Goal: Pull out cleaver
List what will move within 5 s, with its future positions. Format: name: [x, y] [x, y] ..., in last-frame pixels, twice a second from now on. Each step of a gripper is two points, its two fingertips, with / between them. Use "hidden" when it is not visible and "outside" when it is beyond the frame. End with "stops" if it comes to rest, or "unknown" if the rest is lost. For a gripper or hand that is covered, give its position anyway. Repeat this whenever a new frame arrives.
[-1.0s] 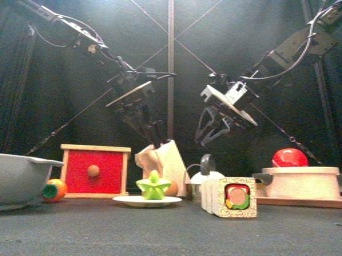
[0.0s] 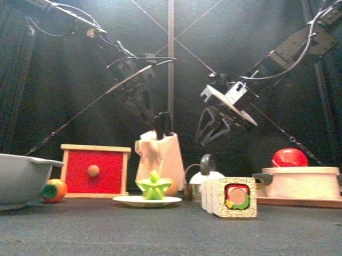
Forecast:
toy cleaver with white blade and black handle: [150, 147] [160, 145] [159, 155] [157, 149] [153, 140] [141, 118] [129, 96] [134, 76] [143, 60] [148, 61] [151, 63]
wooden knife block with black-handled knives: [160, 162] [171, 159] [170, 168] stops
left gripper: [146, 124]/[152, 122] [154, 122]/[159, 120] [153, 131]/[158, 129] [151, 128]/[157, 126] [147, 120]/[152, 118] [131, 98]/[136, 96] [116, 76]/[119, 74] [117, 58]/[120, 55] [122, 45]/[125, 41] [125, 46]/[128, 42] [127, 47]/[130, 42]
right gripper: [196, 142]/[203, 145] [192, 137]/[199, 141] [178, 135]/[184, 138] [176, 138]/[182, 141] [174, 140]/[181, 144] [173, 139]/[180, 143] [173, 139]/[180, 142] [184, 118]/[189, 123] [196, 96]/[201, 102] [208, 83]/[212, 90] [217, 72]/[221, 81]

